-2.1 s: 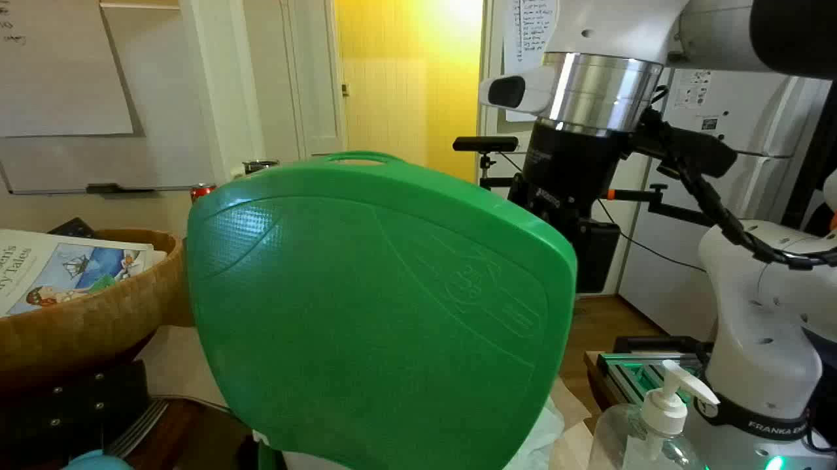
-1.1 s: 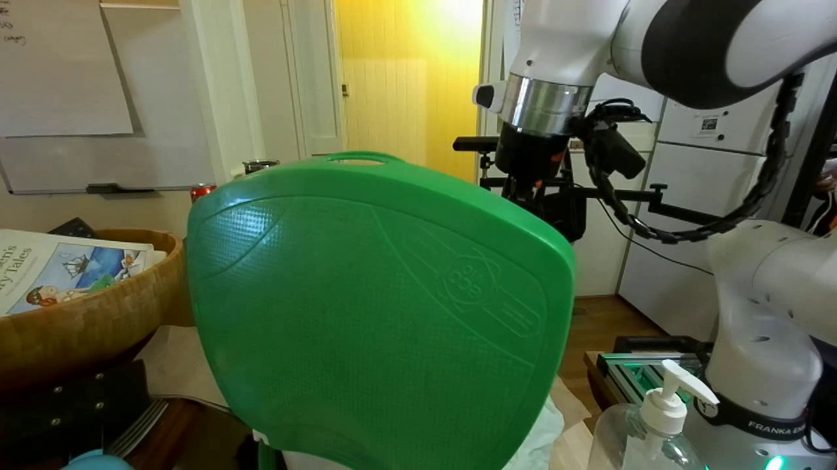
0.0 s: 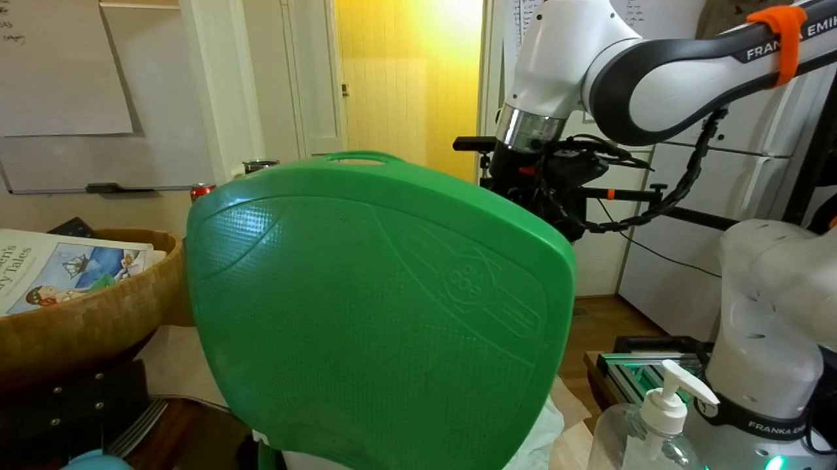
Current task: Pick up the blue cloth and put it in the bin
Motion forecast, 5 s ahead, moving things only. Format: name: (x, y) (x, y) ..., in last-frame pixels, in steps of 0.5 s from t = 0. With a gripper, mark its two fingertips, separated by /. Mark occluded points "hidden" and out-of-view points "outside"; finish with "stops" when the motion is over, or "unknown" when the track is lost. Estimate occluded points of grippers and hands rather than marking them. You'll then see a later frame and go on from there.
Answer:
gripper: (504, 233)/(475, 248) (501, 248)/(465, 260) (480, 268)/(445, 277) (475, 280)/(441, 292) (465, 284)/(432, 295) (457, 289)/(425, 300) (456, 293)/(428, 307) (466, 273)/(442, 291) (468, 269)/(443, 285) (464, 277)/(439, 297) (465, 281)/(440, 304)

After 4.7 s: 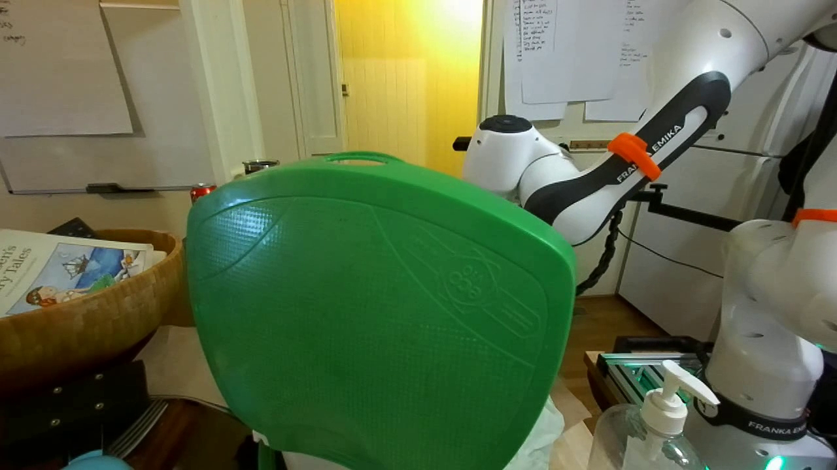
gripper: (464, 280)/(440, 302) (465, 282)/(441, 305) (460, 287)/(433, 308) (456, 295)/(428, 314) (449, 301)/(431, 312) (443, 305)/(438, 308) (445, 302)/(437, 307) (450, 288)/(426, 300) (465, 269)/(436, 284) (464, 251)/(433, 264) (458, 258)/(426, 268)

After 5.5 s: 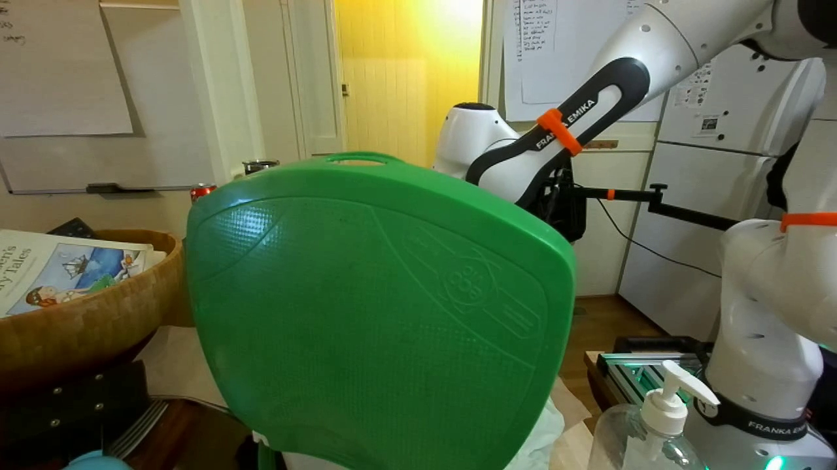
gripper: (440, 268)/(407, 274) (444, 283)/(412, 293) (441, 284)/(410, 295) (436, 294)/(409, 307) (428, 297)/(418, 302) (425, 297)/(419, 300) (424, 283)/(423, 284) (434, 275)/(421, 283) (440, 266)/(414, 282) (430, 272)/(401, 282) (423, 279)/(391, 285)

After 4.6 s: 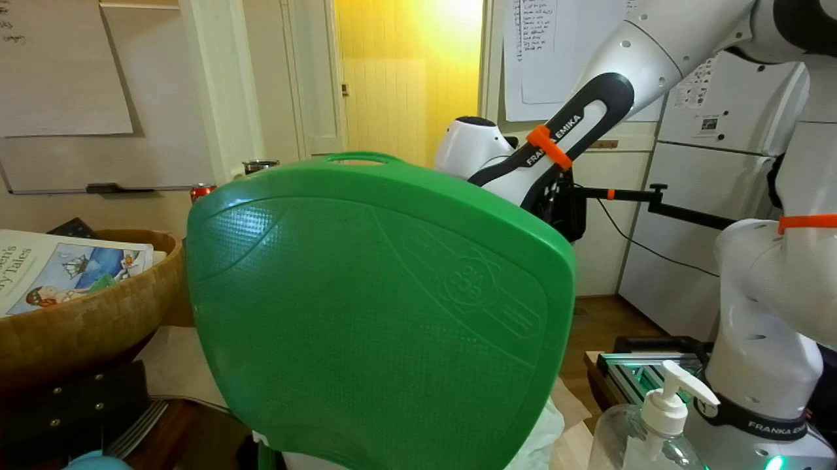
gripper: (428, 273)/(399, 281) (421, 282)/(389, 287) (421, 296)/(389, 303) (415, 303)/(391, 310) (412, 303)/(393, 309) (412, 297)/(397, 301) (416, 277)/(402, 282) (411, 251)/(396, 256) (392, 236)/(378, 240) (368, 237)/(351, 240) (365, 267)/(349, 273)

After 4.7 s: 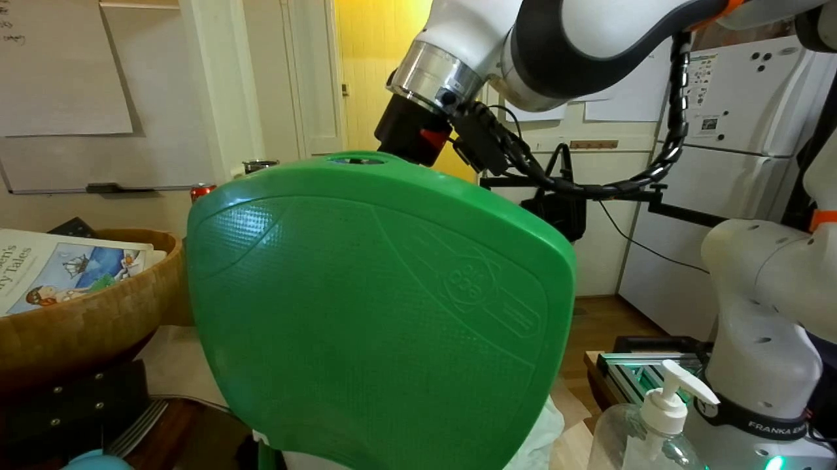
gripper: (361, 246)/(344, 249) (379, 288)/(365, 297) (394, 323)/(384, 337) (410, 343)/(402, 359) (419, 352)/(411, 370) (425, 337)/(410, 372) (417, 327)/(398, 356) (404, 319)/(388, 338) (401, 358)/(398, 363) (401, 372)/(399, 376) (398, 314)/(380, 329)

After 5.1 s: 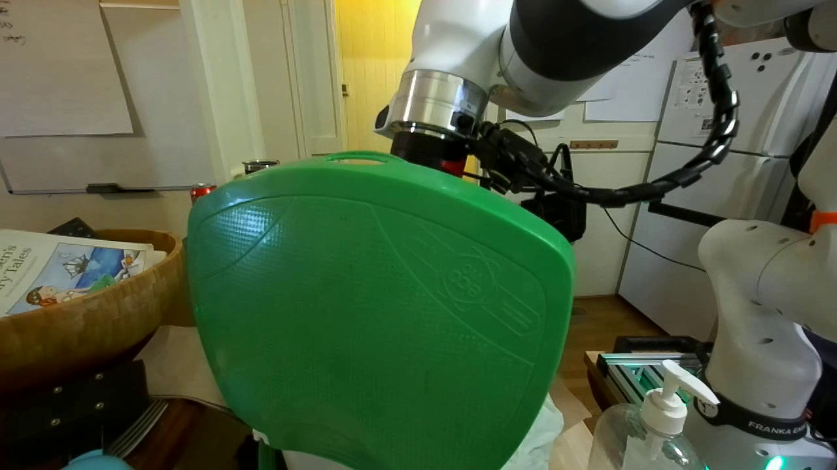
white bin with green lid: (383, 363) (383, 363) (383, 363) (383, 363) (395, 342) (394, 324) (400, 312) (409, 308) stops
gripper: (399, 299)/(379, 314) (415, 289)/(393, 309) (435, 309)/(415, 337) (444, 316)/(424, 345) (439, 322)/(429, 337) (429, 316)/(426, 321) (426, 303)/(424, 308) (425, 296)/(424, 301) (419, 274)/(412, 291) (418, 243)/(406, 259) (416, 202)/(400, 209)

